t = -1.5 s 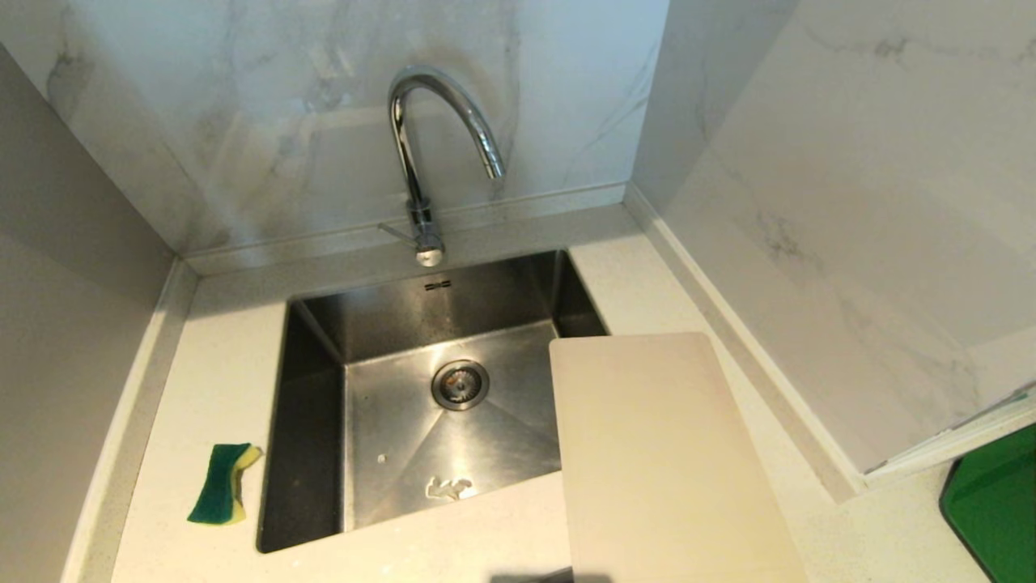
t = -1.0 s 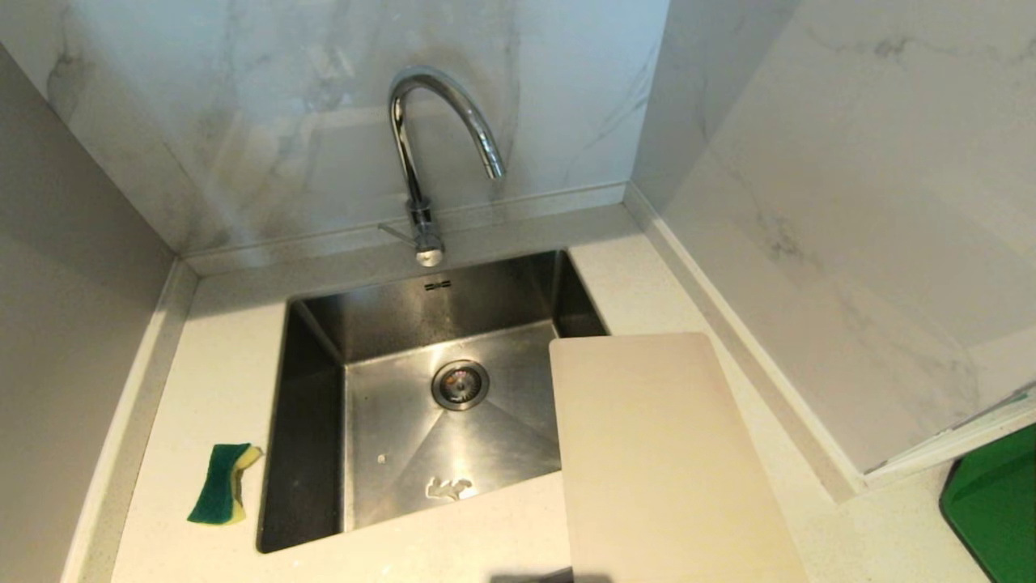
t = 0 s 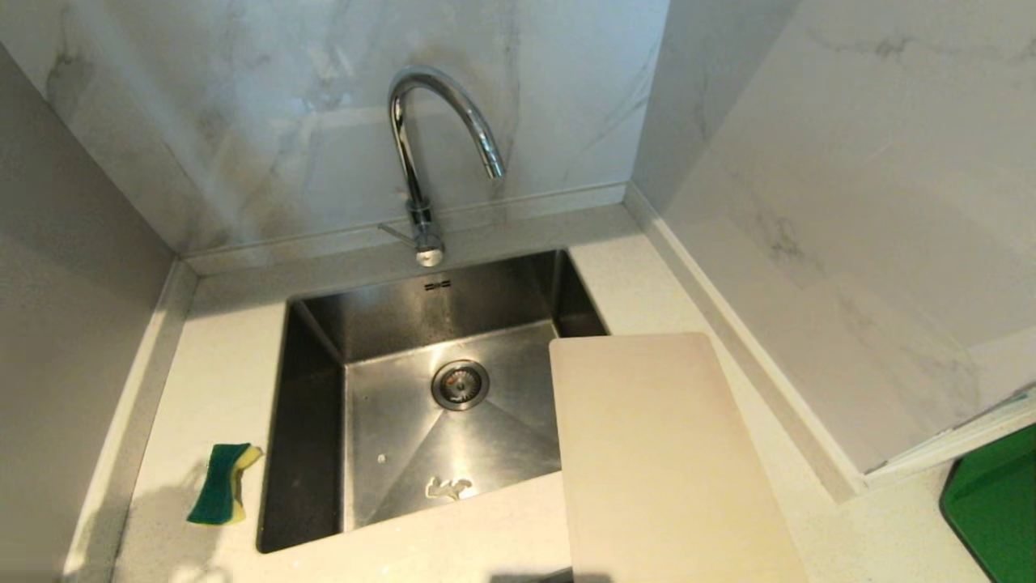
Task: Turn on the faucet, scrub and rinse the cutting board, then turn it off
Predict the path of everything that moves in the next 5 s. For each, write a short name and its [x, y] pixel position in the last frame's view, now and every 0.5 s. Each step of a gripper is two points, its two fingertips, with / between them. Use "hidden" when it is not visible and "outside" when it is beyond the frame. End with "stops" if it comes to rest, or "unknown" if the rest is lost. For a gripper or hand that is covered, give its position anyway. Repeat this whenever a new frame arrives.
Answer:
robot's left gripper: outside outside [76, 184]/[79, 185] [243, 172]/[245, 172] [317, 189]/[319, 189] [345, 187]/[347, 187] [354, 205]/[355, 205] [359, 214]/[360, 214] [371, 199]/[372, 199] [381, 203]/[383, 203] [394, 186]/[395, 185]

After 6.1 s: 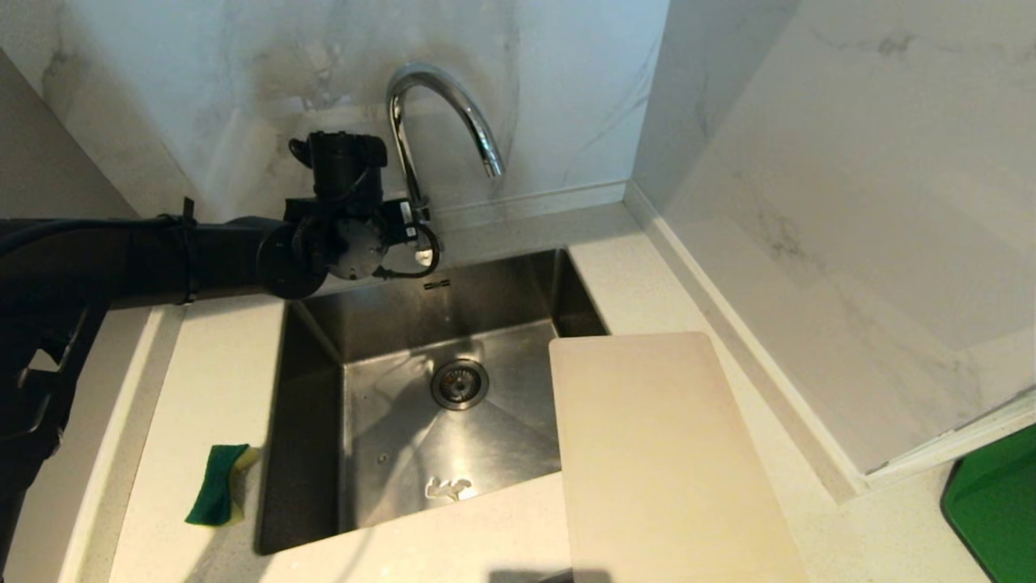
robot's left gripper: [374, 217]/[378, 216] [362, 221]/[408, 208] [365, 230]/[422, 206] [342, 243]/[405, 212] [332, 250]/[401, 225] [316, 248]/[389, 227] [300, 232]/[378, 221] [304, 230]/[379, 206] [320, 236]/[387, 201] [333, 246]/[395, 209] [338, 260]/[397, 224]

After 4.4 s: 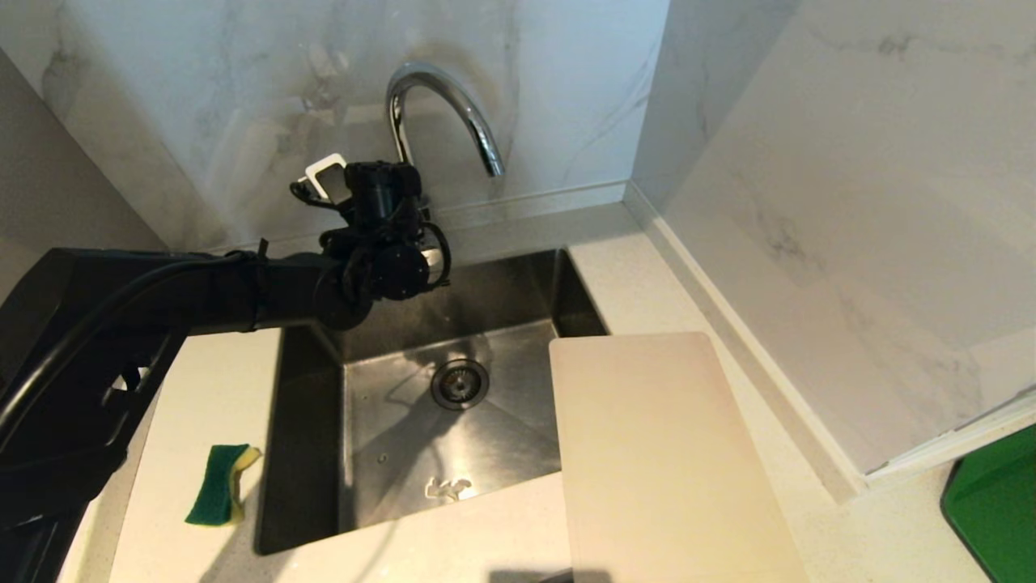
robot's left gripper: [332, 243]/[395, 205] [338, 258]/[398, 222] [332, 265]/[389, 228] [328, 269]/[384, 233] [326, 265]/[383, 230] [328, 260]/[385, 221] [332, 266]/[388, 228] stops

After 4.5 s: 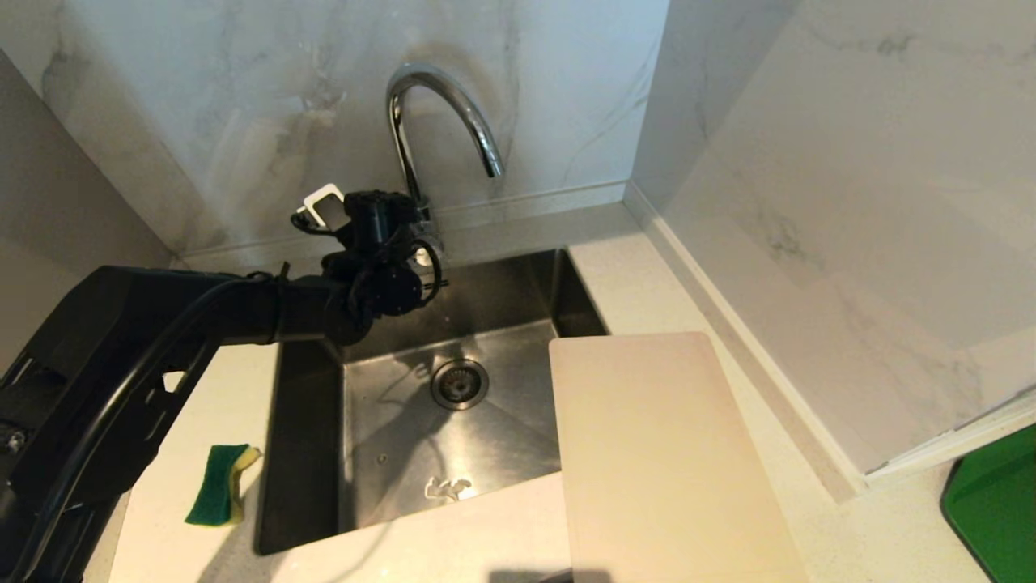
robot's left gripper: [333, 261]/[390, 222] [332, 268]/[387, 230] [331, 272]/[386, 233] [333, 271]/[389, 232] [338, 274]/[394, 235] [347, 281]/[404, 242] [350, 272]/[405, 232] [346, 272]/[400, 232] [339, 277]/[391, 237] [341, 274]/[397, 236] [341, 252]/[397, 209]

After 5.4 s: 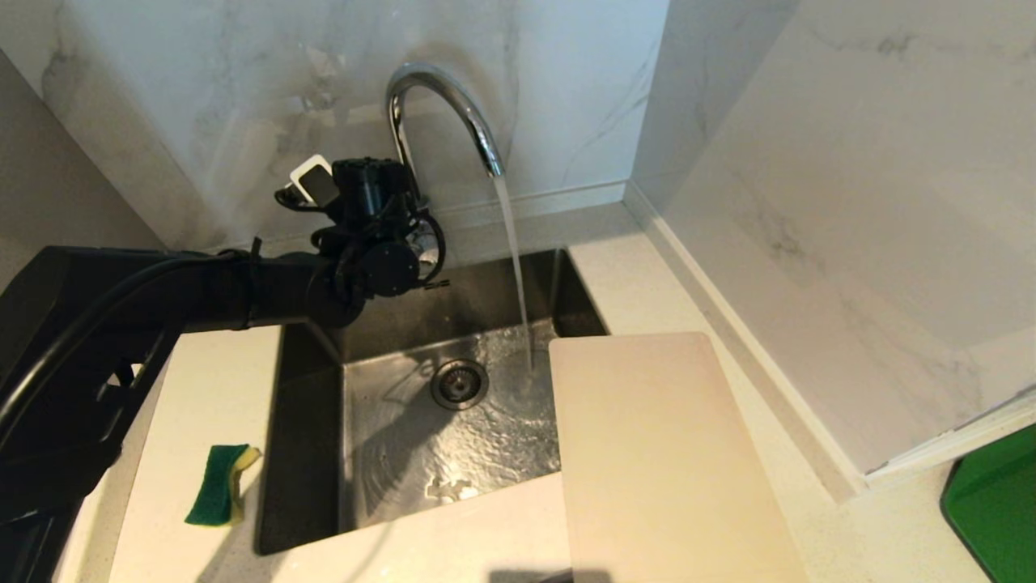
robot's left gripper: [335, 240]/[392, 195] [308, 216]/[377, 177] [277, 206]/[333, 187] [221, 231]/[223, 231] [90, 322]/[92, 322] [71, 483]/[73, 483] [85, 553]/[106, 551] [106, 539]/[175, 532] [130, 524]/[213, 514] [153, 505]/[236, 493] [166, 494]/[248, 480]

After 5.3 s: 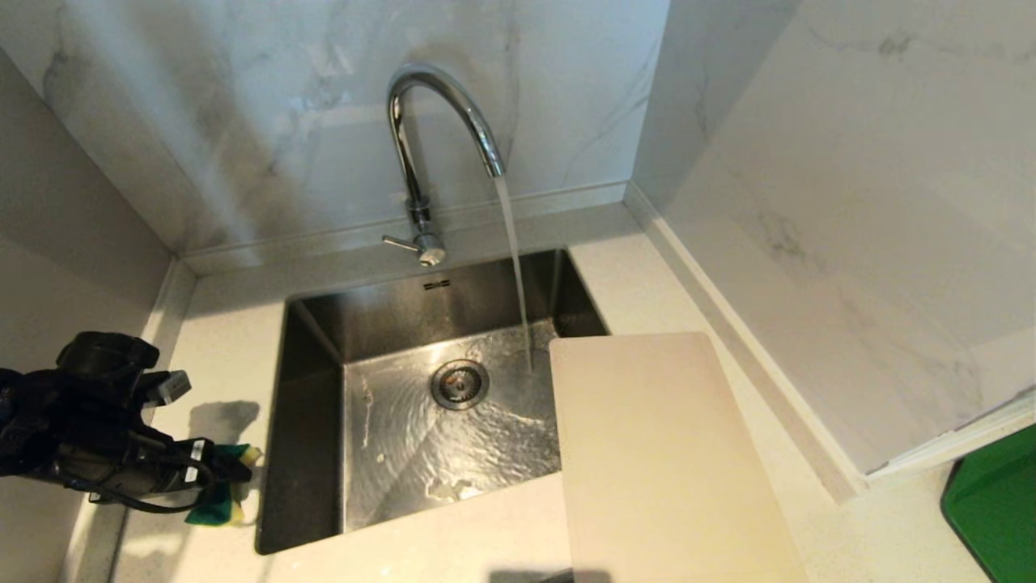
green and yellow sponge: [223, 484] [217, 488] [222, 489] [227, 466] [174, 413] [94, 375] [60, 388] [36, 410] [28, 445] [36, 459] [41, 468]
robot's left gripper: [160, 493]/[243, 478] [154, 497]/[226, 483] [211, 495]/[216, 494] [238, 473]/[239, 472] [186, 417]/[188, 416] [93, 380]/[95, 380] [58, 383]/[60, 383] [26, 418]/[28, 417] [22, 451]/[24, 451] [38, 460]/[39, 460] [34, 475]/[36, 474]

